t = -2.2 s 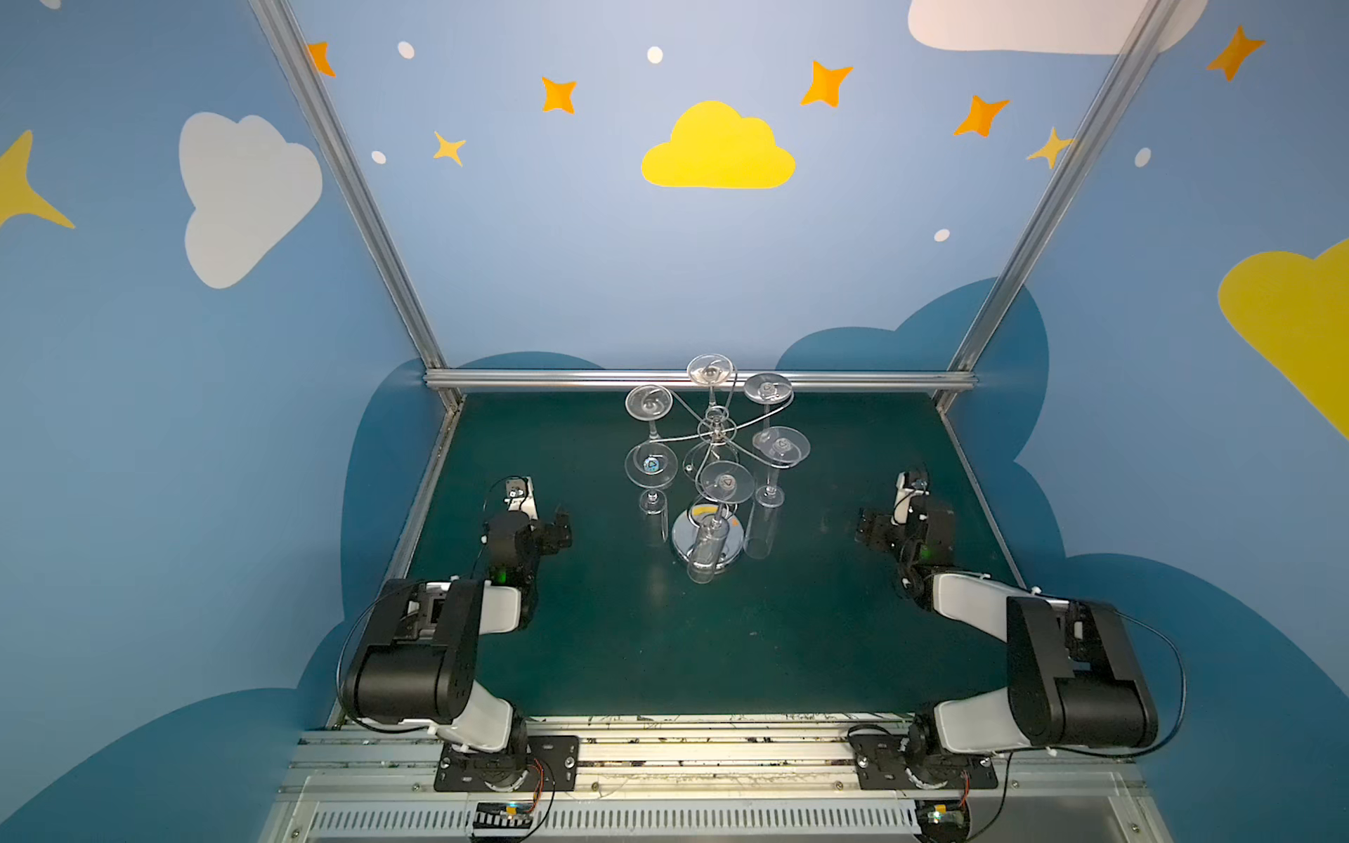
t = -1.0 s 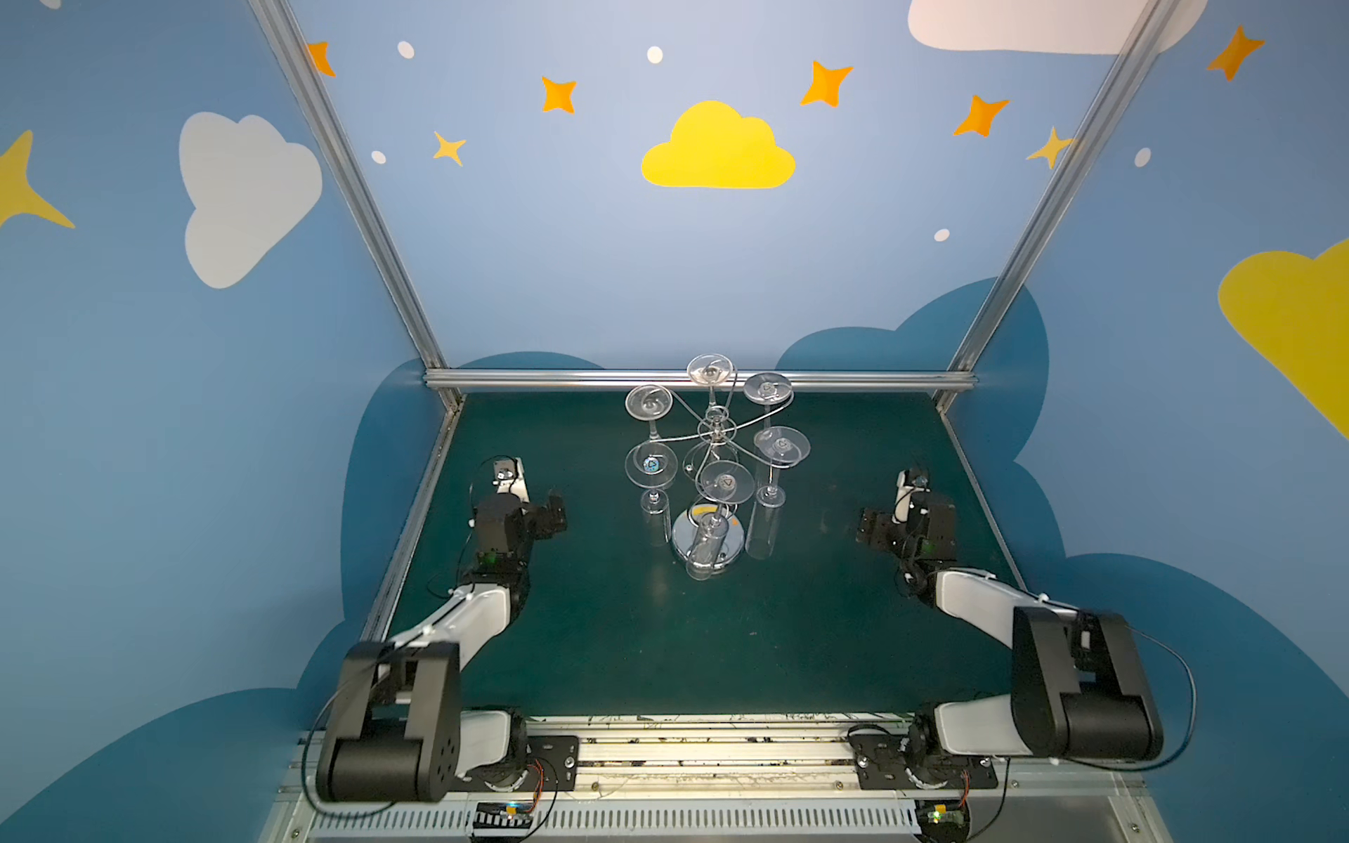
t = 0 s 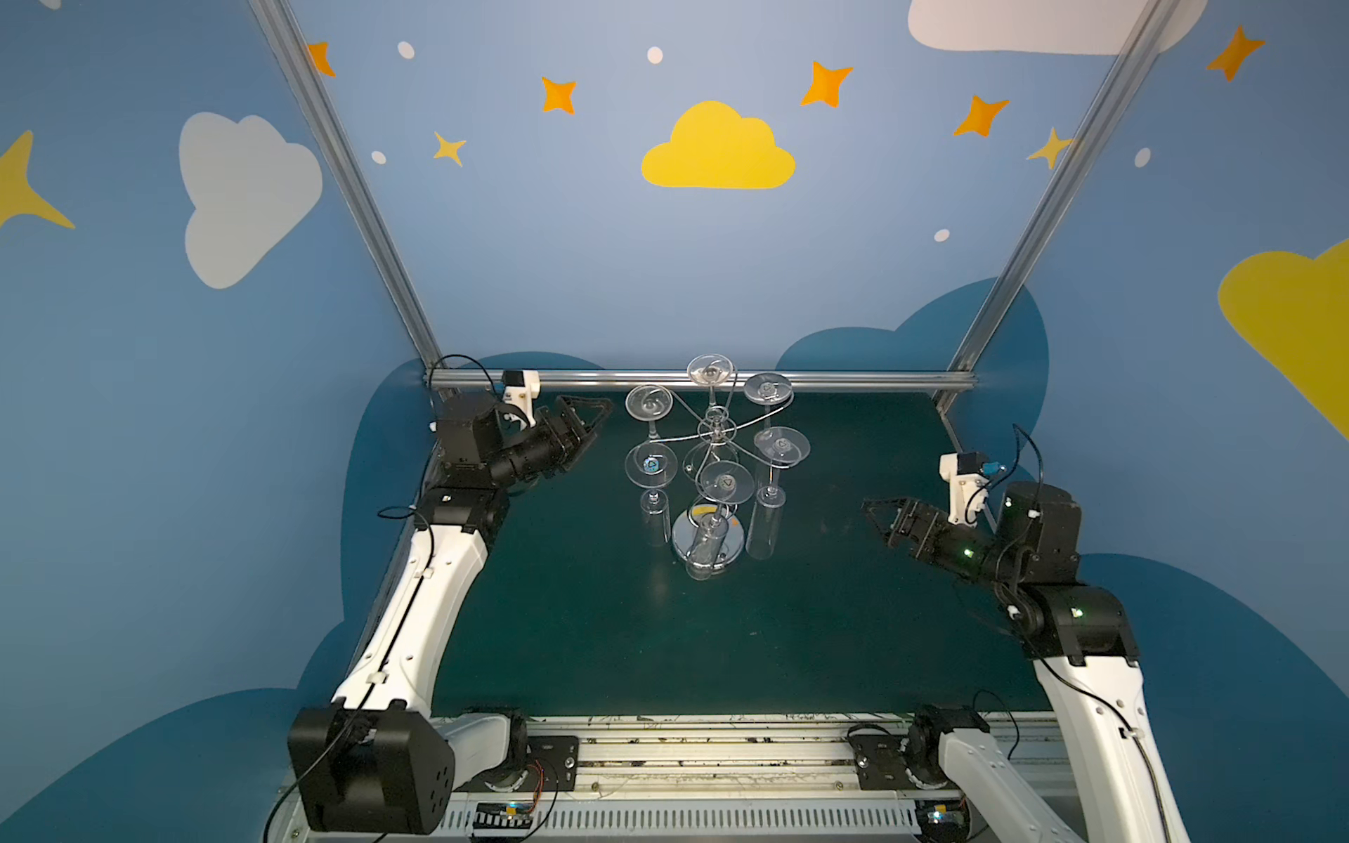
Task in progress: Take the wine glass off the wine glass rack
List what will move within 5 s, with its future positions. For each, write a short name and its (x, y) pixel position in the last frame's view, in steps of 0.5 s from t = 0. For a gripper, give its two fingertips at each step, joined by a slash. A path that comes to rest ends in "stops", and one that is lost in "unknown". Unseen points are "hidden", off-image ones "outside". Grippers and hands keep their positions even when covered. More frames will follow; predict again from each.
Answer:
clear tapered champagne flute: (653, 434) (653, 434) (653, 434) (653, 434) (655, 432) (652, 420) (661, 407) (671, 424) (633, 430) (618, 418) (669, 387)
left gripper: (609, 403)/(597, 430) (626, 397)/(614, 423) (639, 393)/(628, 417) (639, 396)/(630, 413) (640, 398)/(636, 405) (637, 386)/(635, 392) (646, 370)/(644, 377) (656, 386)/(654, 392) (621, 395)/(619, 402) (615, 404)/(615, 410) (688, 424)/(686, 427)
right gripper: (864, 506)/(875, 502) (864, 513)/(875, 507) (865, 519)/(876, 512) (871, 521)/(881, 514) (876, 523)/(886, 517) (879, 525)/(890, 518) (879, 524)/(890, 518) (878, 520)/(888, 514) (877, 510)/(886, 505) (851, 465)/(858, 460) (801, 433)/(807, 427)

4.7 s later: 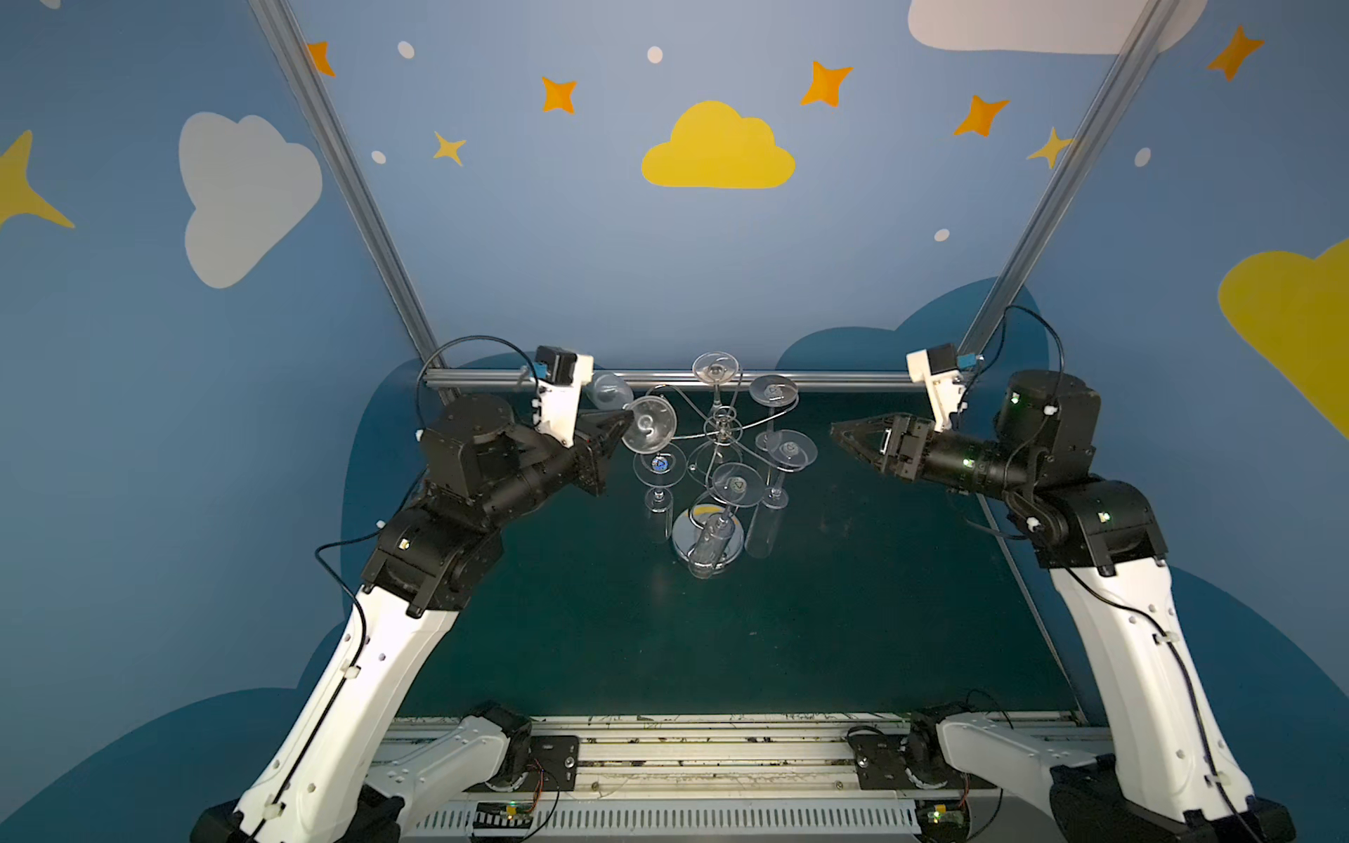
clear tapered champagne flute: (630, 409) (702, 369) (748, 375) (782, 379) (776, 389) (777, 424) (765, 456) (752, 466) (748, 476) (719, 473) (642, 461)
left gripper: (632, 411)/(634, 417) (736, 436)/(731, 436) (766, 463)/(762, 459) (788, 483)/(784, 476) (790, 485)/(776, 454) (779, 455)/(747, 409) (787, 438)/(744, 392) (799, 438)/(763, 407) (789, 444)/(762, 418) (756, 440)/(730, 420) (678, 431)/(636, 422)
right gripper: (828, 432)/(835, 426) (778, 434)/(782, 428) (767, 438)/(771, 430) (759, 440)/(763, 434) (756, 452)/(760, 446) (762, 487)/(766, 481) (751, 519)/(755, 512) (739, 526)/(744, 517) (737, 529)/(743, 521) (780, 508)/(801, 483) (854, 482)/(896, 448)

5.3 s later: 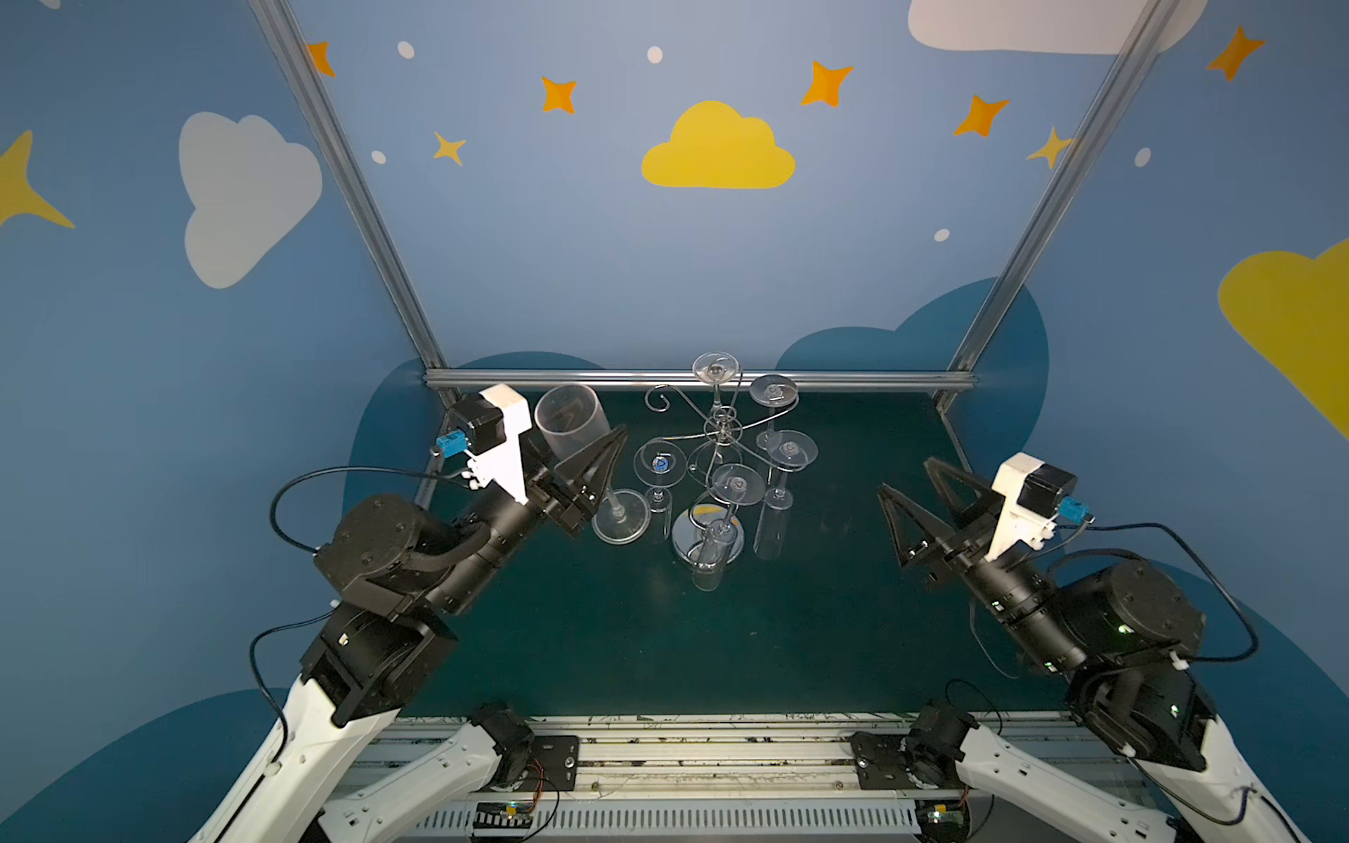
clear tapered champagne flute: (590, 457) (575, 474) (585, 453) (596, 435) (610, 428) stops
left gripper: (626, 430)/(569, 430) (603, 449)/(554, 449) (606, 429)/(565, 429) (610, 412)/(577, 412) (625, 409)/(593, 409) (628, 410)/(597, 410) (631, 413)/(591, 413) (630, 417)/(575, 416) (612, 417)/(547, 416) (601, 436)/(536, 436) (621, 465)/(581, 476)
right gripper: (881, 485)/(927, 459) (900, 499)/(951, 481) (888, 501)/(943, 482) (877, 499)/(937, 479) (867, 494)/(932, 480) (862, 490)/(927, 476) (865, 490)/(929, 476) (865, 493)/(926, 477) (860, 497)/(915, 476) (840, 493)/(891, 467) (832, 497)/(879, 468)

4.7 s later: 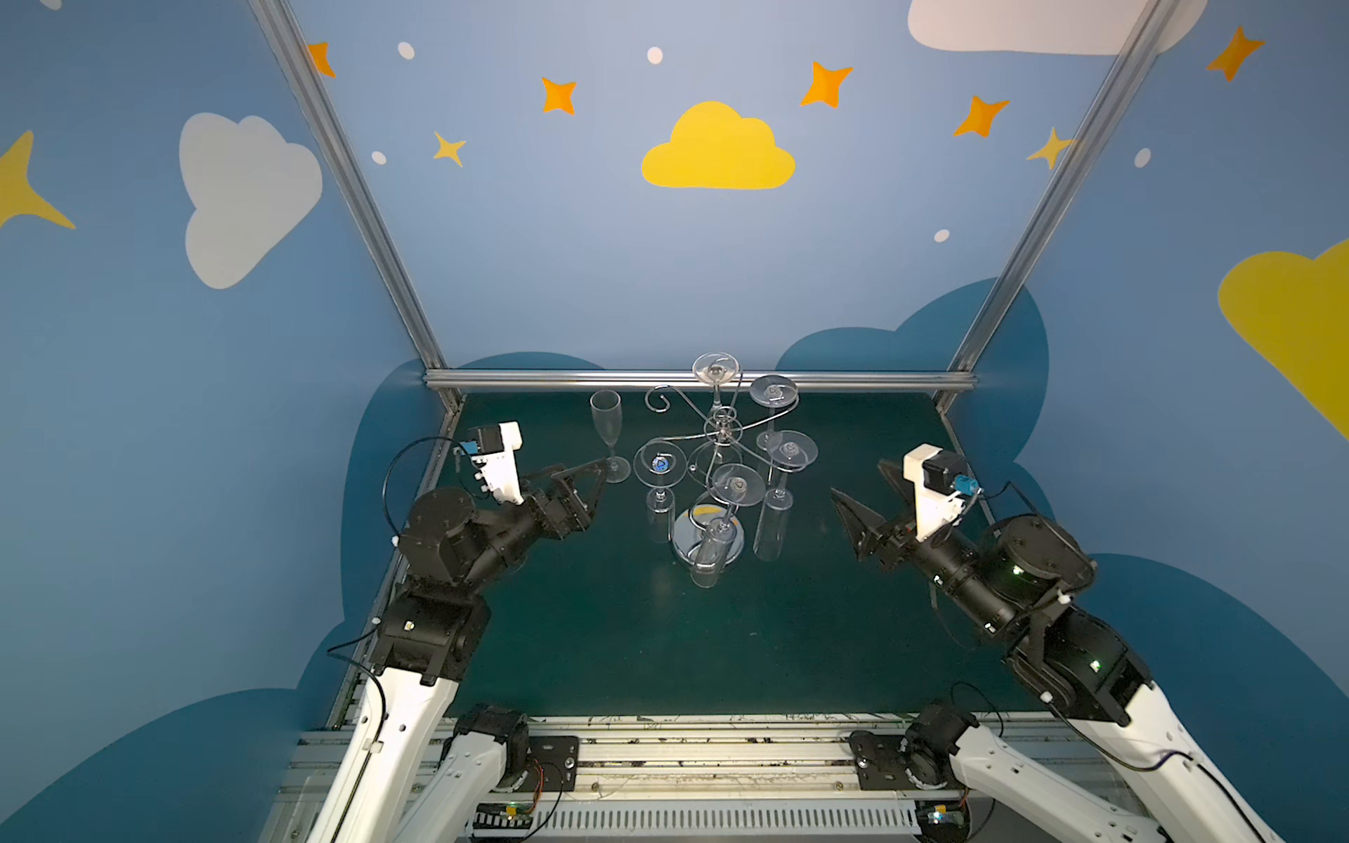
clear cylindrical stemmed glass: (660, 497) (660, 497) (660, 497) (660, 497) (660, 497) (649, 494) (647, 493) (647, 480) (652, 469) (663, 463) (674, 471)
left gripper: (609, 464)/(548, 464) (631, 467)/(610, 487) (654, 468)/(644, 492) (663, 468)/(654, 484) (661, 468)/(655, 476) (658, 468)/(654, 474) (654, 468)/(650, 474) (650, 455)/(647, 461) (655, 442)/(652, 449) (666, 436)/(662, 442) (681, 442)/(678, 448)
right gripper: (830, 489)/(881, 462) (834, 503)/(878, 474) (842, 512)/(884, 484) (847, 514)/(889, 488) (853, 514)/(898, 490) (859, 514)/(906, 493) stops

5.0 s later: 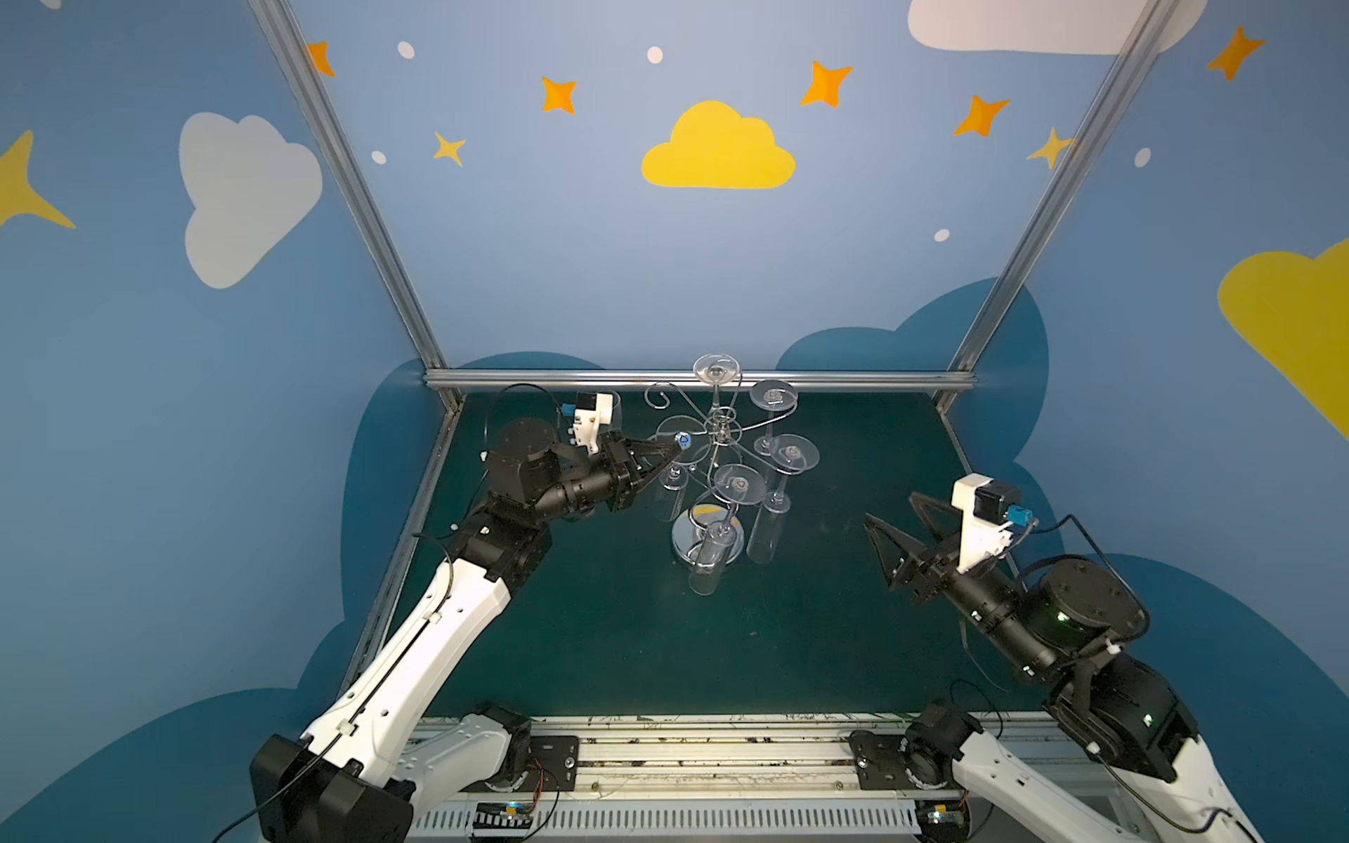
clear cylindrical stemmed glass: (674, 470) (669, 484) (630, 510) (615, 466) (600, 421) (616, 388) (726, 399) (768, 403) (780, 407) (780, 411) (770, 431)
left gripper: (681, 440)/(679, 447) (677, 458)/(675, 465) (641, 487)/(639, 493) (640, 487)/(637, 489) (639, 487)/(636, 486) (662, 494)/(658, 489) (735, 512)/(731, 505) (756, 513)/(752, 507) (762, 514)/(758, 507) (768, 538)/(752, 489) (724, 498)/(676, 434)
right gripper: (864, 514)/(911, 493) (862, 514)/(909, 493) (854, 516)/(900, 491) (830, 502)/(871, 472) (807, 488)/(843, 453) (784, 474)/(816, 436) (767, 475)/(796, 440) (756, 478)/(777, 452) (749, 475)/(757, 464) (748, 476)/(752, 467) (745, 495)/(749, 486)

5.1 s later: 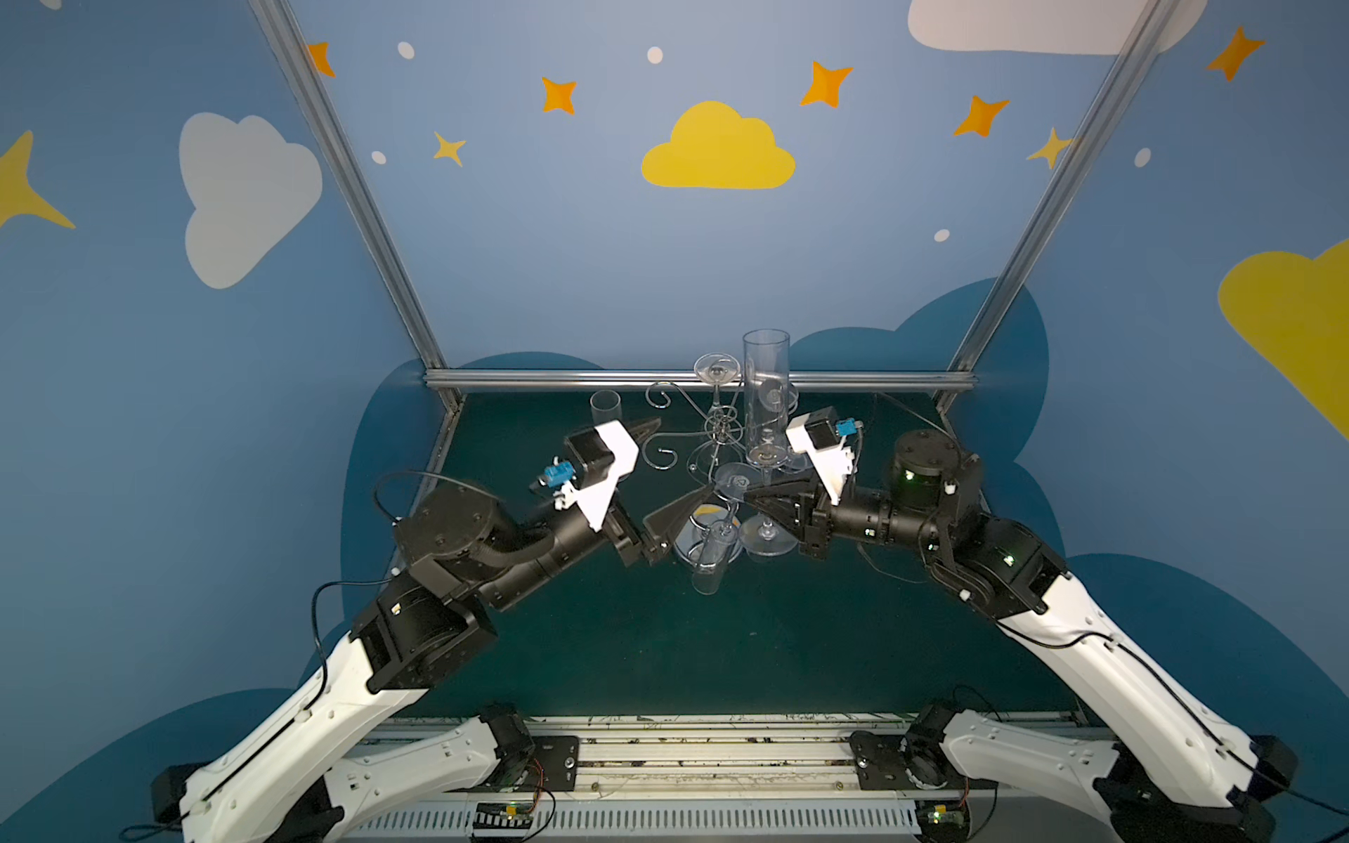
clear cylindrical stemmed glass: (767, 436) (753, 456) (736, 476) (717, 496) (703, 501) (683, 506) (607, 525) (586, 533) (586, 503) (604, 482) (610, 475)
left gripper: (712, 487)/(658, 421) (737, 469)/(702, 421) (749, 462)/(717, 425) (755, 459)/(725, 431) (738, 459)/(719, 439) (719, 464)/(698, 445) (637, 493)/(598, 487) (618, 504)/(569, 502) (603, 480)/(563, 480) (616, 459)/(583, 459) (623, 452)/(591, 452)
right gripper: (744, 499)/(748, 491) (732, 519)/(736, 510) (719, 538)/(723, 530) (705, 557)/(709, 548) (697, 560)/(705, 543) (694, 565)/(713, 525) (736, 548)/(761, 502) (778, 542)/(812, 502) (826, 535)/(868, 506) (849, 518)/(903, 496) (849, 501)/(907, 487)

